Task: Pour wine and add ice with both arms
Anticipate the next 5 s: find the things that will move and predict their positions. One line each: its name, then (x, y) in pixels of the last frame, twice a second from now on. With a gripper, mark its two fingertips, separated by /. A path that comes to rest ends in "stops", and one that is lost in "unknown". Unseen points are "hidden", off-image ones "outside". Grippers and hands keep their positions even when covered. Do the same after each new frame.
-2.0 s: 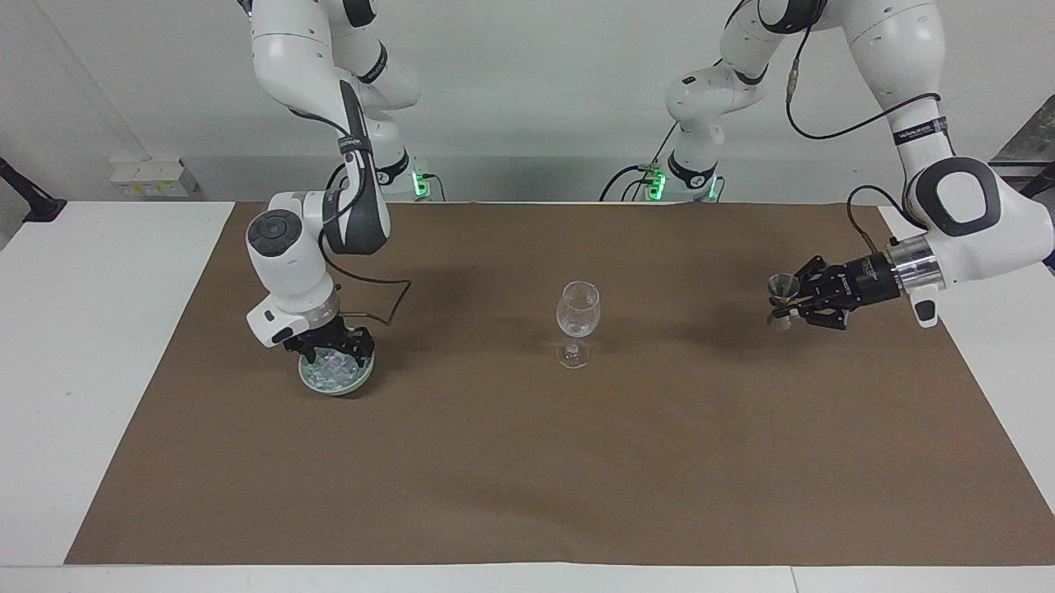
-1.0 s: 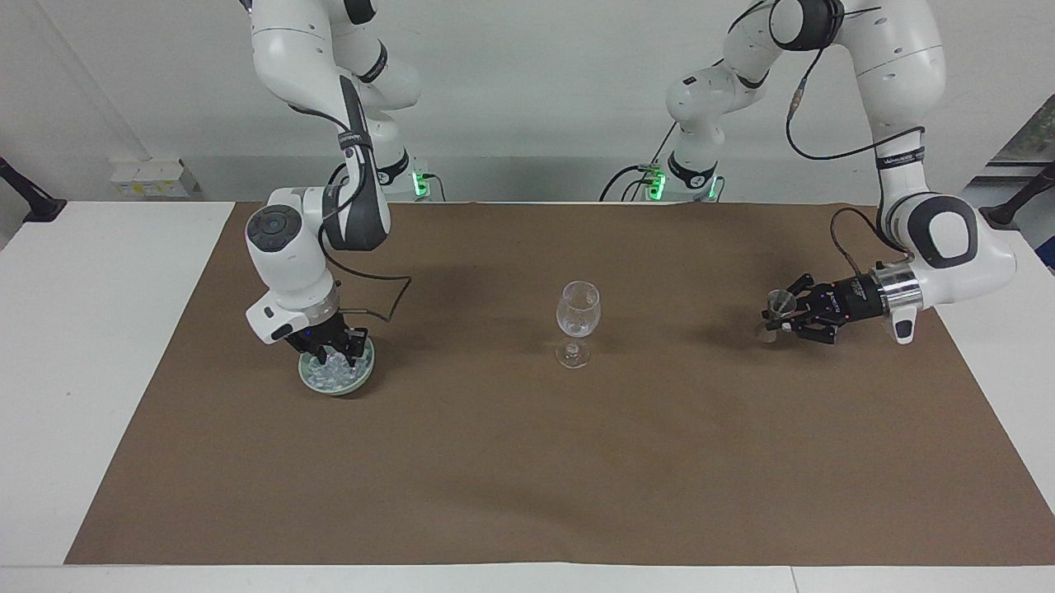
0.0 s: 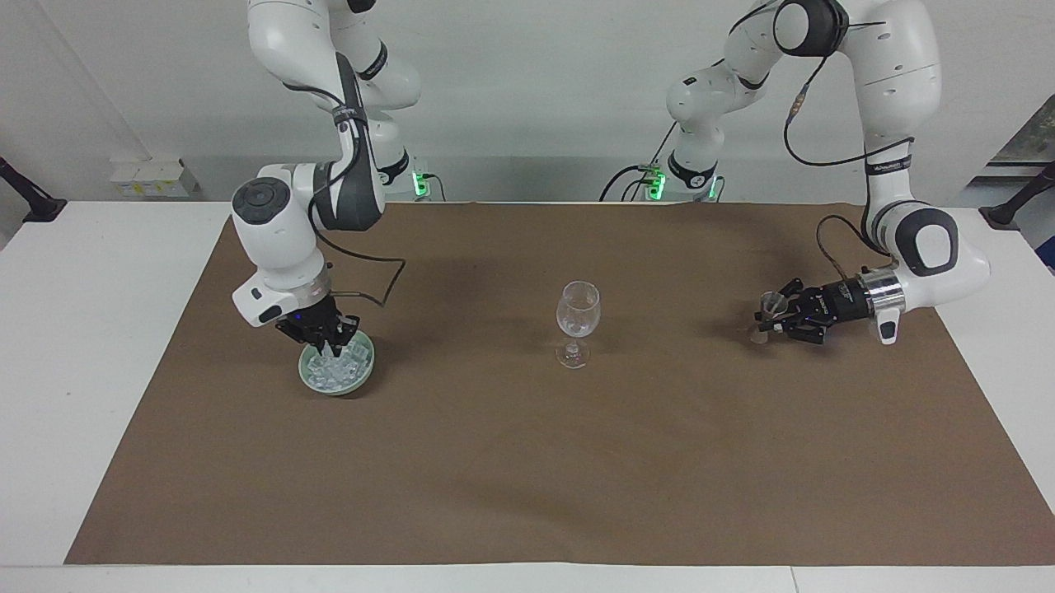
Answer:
clear ice cube: (328, 351) (322, 318) (318, 303) (311, 268) (345, 258) (415, 253) (479, 267) (532, 272) (560, 267) (571, 276) (575, 289)
robot's left gripper: (761, 328)/(757, 319) (759, 330)/(756, 321) (756, 334)/(753, 325) (754, 336)/(750, 327) (751, 338)/(747, 329) (748, 339)/(744, 330) (748, 339)/(744, 330) (749, 340)/(745, 329) (753, 345)/(744, 323) (763, 351)/(748, 314) (775, 344)/(764, 308)
robot's right gripper: (327, 353)/(338, 354) (319, 317)/(331, 318) (311, 291)/(324, 292) (308, 264)/(321, 264) (359, 260)/(373, 260) (418, 252)/(432, 253) (482, 273)/(495, 273) (525, 272)/(538, 272) (552, 273)/(565, 272) (564, 277)/(577, 276) (567, 289)/(578, 288)

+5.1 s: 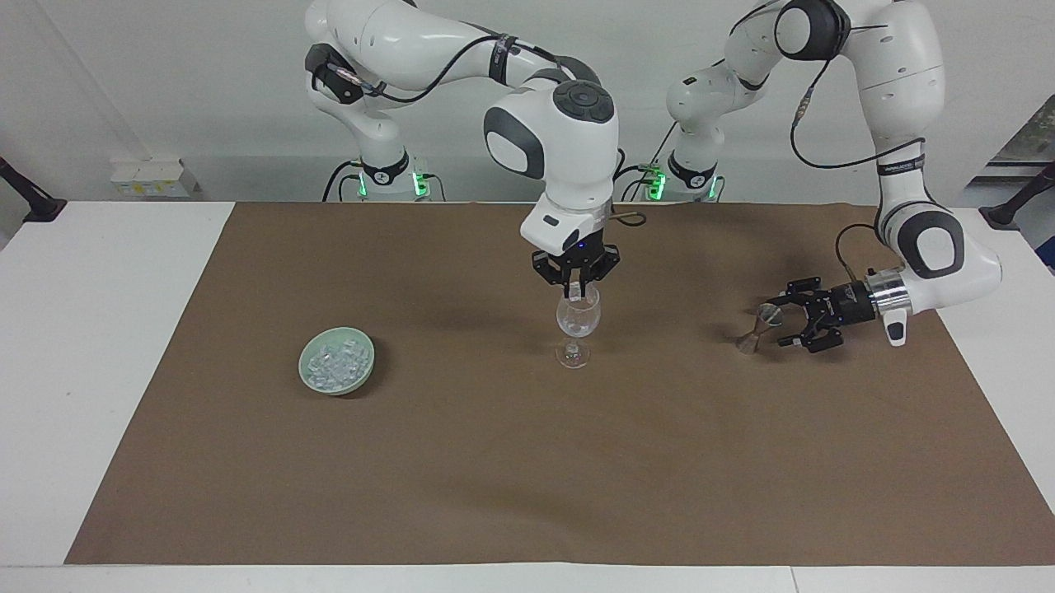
clear ice cube: (575, 292) (582, 298) (582, 298) (581, 307) (578, 321) stops
robot's left gripper: (779, 342)/(769, 307) (812, 345)/(802, 311) (847, 343)/(840, 309) (865, 338)/(866, 307) (870, 317)/(880, 289) (873, 281)/(899, 262) (850, 248)/(893, 238) (818, 226)/(873, 226) (774, 221)/(831, 223) (791, 219)/(849, 220) (803, 213)/(860, 214)
robot's right gripper: (567, 295)/(579, 294) (576, 302)/(588, 301) (574, 302)/(586, 301) (571, 302)/(585, 301) (573, 300)/(588, 298) (567, 289)/(588, 287) (543, 268)/(579, 267) (475, 253)/(533, 261) (385, 228)/(445, 237) (319, 210)/(378, 221) (260, 185)/(318, 196)

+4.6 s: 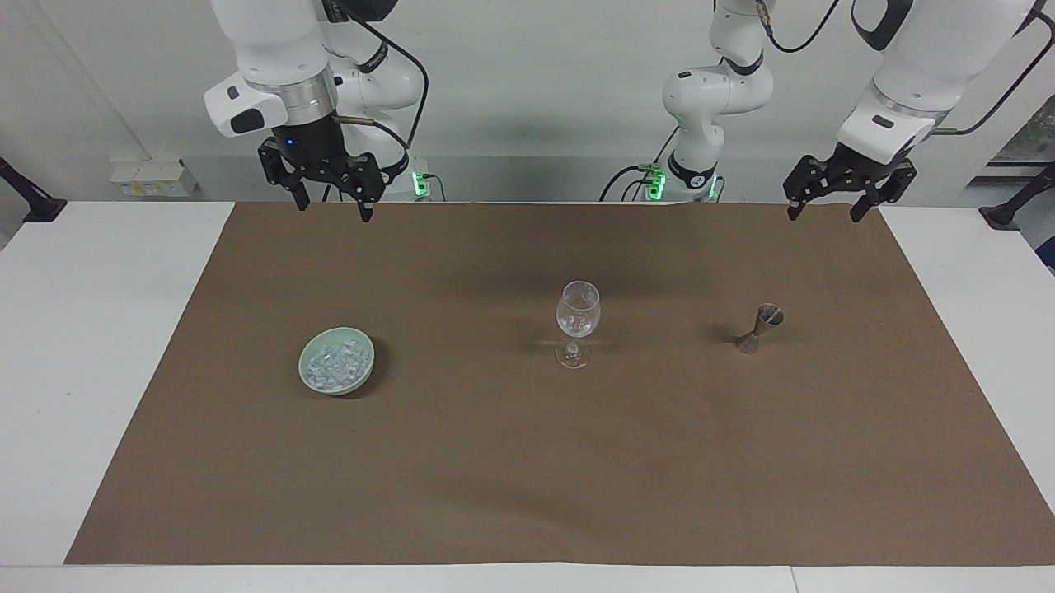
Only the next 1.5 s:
robot's left gripper: (794, 216)/(852, 217) (807, 213)/(863, 214) (812, 211)/(869, 214) (818, 211)/(875, 213)
robot's right gripper: (306, 206)/(364, 217) (251, 180)/(309, 191) (242, 175)/(300, 185) (247, 169)/(304, 179)

